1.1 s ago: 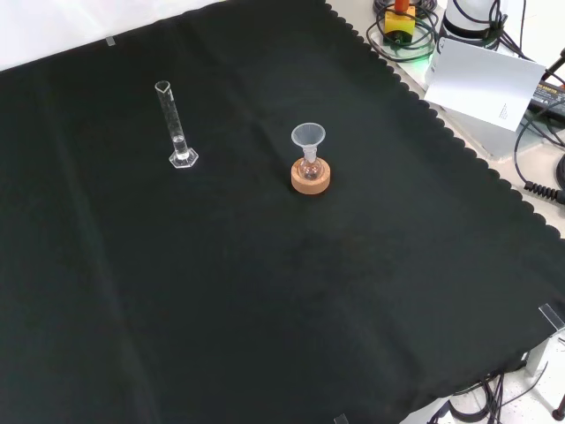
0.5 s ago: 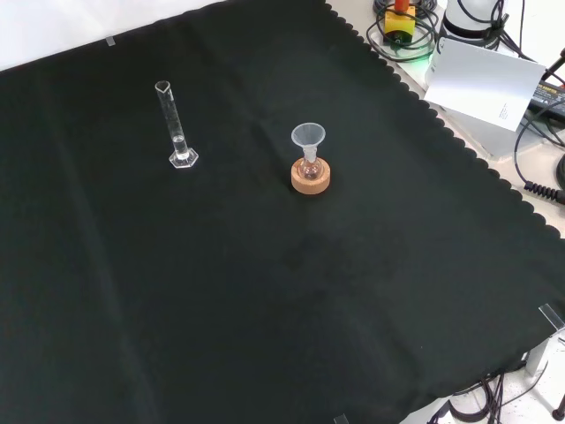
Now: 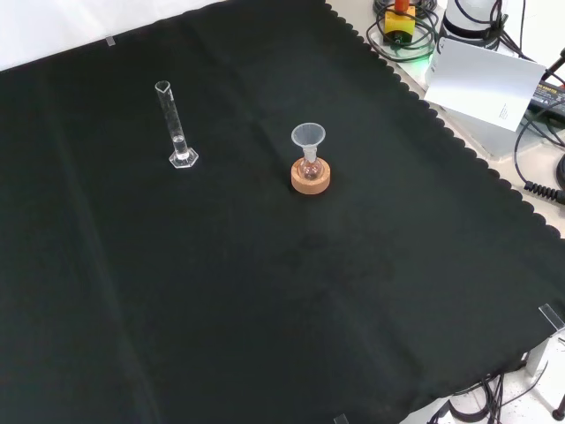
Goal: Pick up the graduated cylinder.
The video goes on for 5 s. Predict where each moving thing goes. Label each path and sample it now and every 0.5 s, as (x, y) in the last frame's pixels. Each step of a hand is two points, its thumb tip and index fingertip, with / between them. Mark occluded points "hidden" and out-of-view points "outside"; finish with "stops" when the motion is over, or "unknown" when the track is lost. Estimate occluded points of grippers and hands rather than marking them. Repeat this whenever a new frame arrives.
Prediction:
five-fingered robot hand: outside outside outside outside outside outside (177, 67)/(124, 57) (178, 80)/(124, 72) (183, 98)/(132, 92) (186, 107)/(139, 104) (189, 112)/(143, 111)

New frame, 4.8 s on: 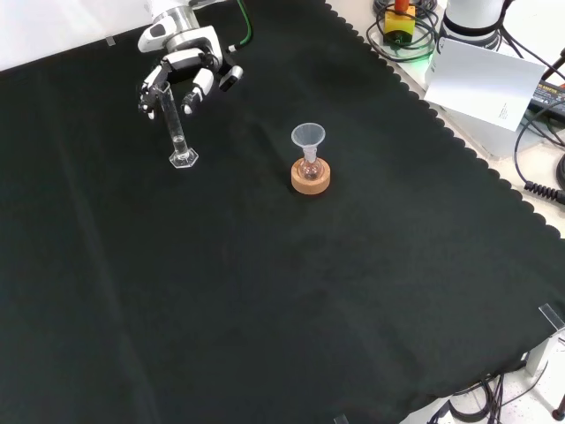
clear glass graduated cylinder: (175, 127) (175, 127) (175, 127) (175, 127) (175, 127) (175, 125) (176, 124) (174, 117) (177, 103) (193, 88) (212, 74)
five-fingered robot hand: (187, 110)/(143, 110) (192, 115)/(144, 112) (192, 121)/(146, 120) (191, 126)/(148, 126) (188, 127)/(152, 127) (186, 127)/(155, 128) (184, 126)/(159, 128) (183, 121)/(158, 122) (188, 110)/(162, 111) (204, 96)/(178, 97) (224, 81)/(198, 83)

